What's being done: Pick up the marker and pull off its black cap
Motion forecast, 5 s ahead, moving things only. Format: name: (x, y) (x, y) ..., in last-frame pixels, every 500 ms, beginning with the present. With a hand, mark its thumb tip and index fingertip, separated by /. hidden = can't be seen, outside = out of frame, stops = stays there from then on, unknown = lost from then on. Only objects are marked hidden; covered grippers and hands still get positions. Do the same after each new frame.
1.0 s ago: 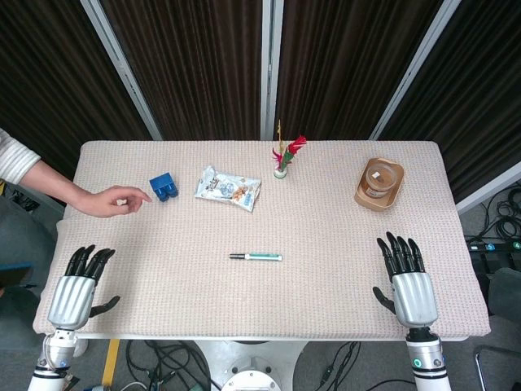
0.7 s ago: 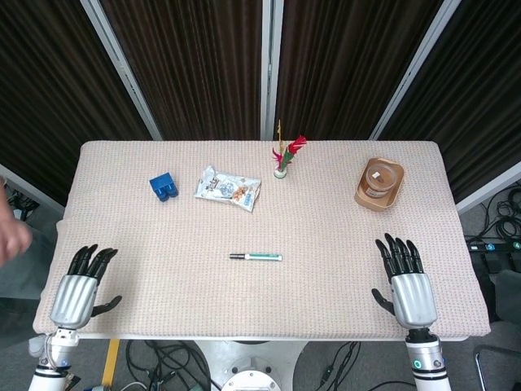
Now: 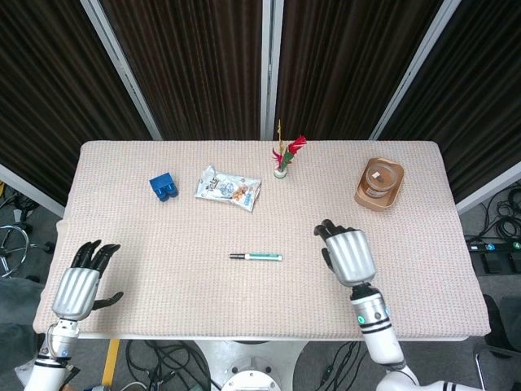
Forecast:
green and white marker: (260, 257) (260, 257) (260, 257) (260, 257) (260, 257) (260, 258) (262, 258) (264, 250) (259, 239) (255, 225) (254, 220)
black marker cap: (237, 257) (237, 257) (237, 257) (237, 257) (237, 257) (238, 257) (239, 257) (240, 249) (235, 238) (229, 223) (228, 219)
left robot hand: (123, 293)/(120, 245) (125, 296)/(123, 248) (125, 298)/(123, 250) (125, 300)/(125, 252) (125, 299)/(124, 251) (124, 300)/(122, 252) (123, 300)/(121, 253) (124, 298)/(122, 250) (135, 274)/(135, 228) (162, 248)/(164, 209) (194, 242)/(195, 211)
right robot hand: (323, 249)/(315, 232) (277, 252)/(270, 235) (273, 258)/(268, 240) (270, 261)/(265, 243) (268, 261)/(263, 245) (268, 261)/(264, 248) (268, 261)/(265, 249) (271, 253)/(268, 242) (269, 243)/(265, 231) (264, 229)/(260, 217) (261, 224)/(258, 212)

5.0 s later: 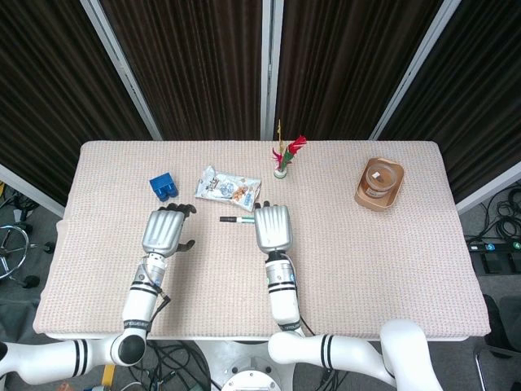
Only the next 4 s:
green and white marker: (254, 220) (242, 226) (240, 227) (236, 230) (236, 229) (236, 229) (239, 229) (260, 229) (278, 242)
black marker cap: (228, 219) (217, 226) (214, 227) (210, 230) (211, 230) (211, 228) (208, 228) (183, 232) (177, 253)
left robot hand: (194, 242)/(195, 211) (201, 236)/(203, 210) (201, 236)/(202, 216) (201, 234)/(202, 219) (204, 234)/(203, 224) (205, 231)/(204, 226) (203, 231)/(202, 225) (177, 235)/(176, 230) (177, 261)/(175, 236)
right robot hand: (261, 224)/(258, 212) (250, 230)/(246, 218) (247, 231)/(243, 219) (243, 233)/(239, 222) (243, 233)/(240, 222) (243, 233)/(240, 222) (244, 233)/(241, 222) (267, 233)/(264, 222) (284, 245)/(282, 234)

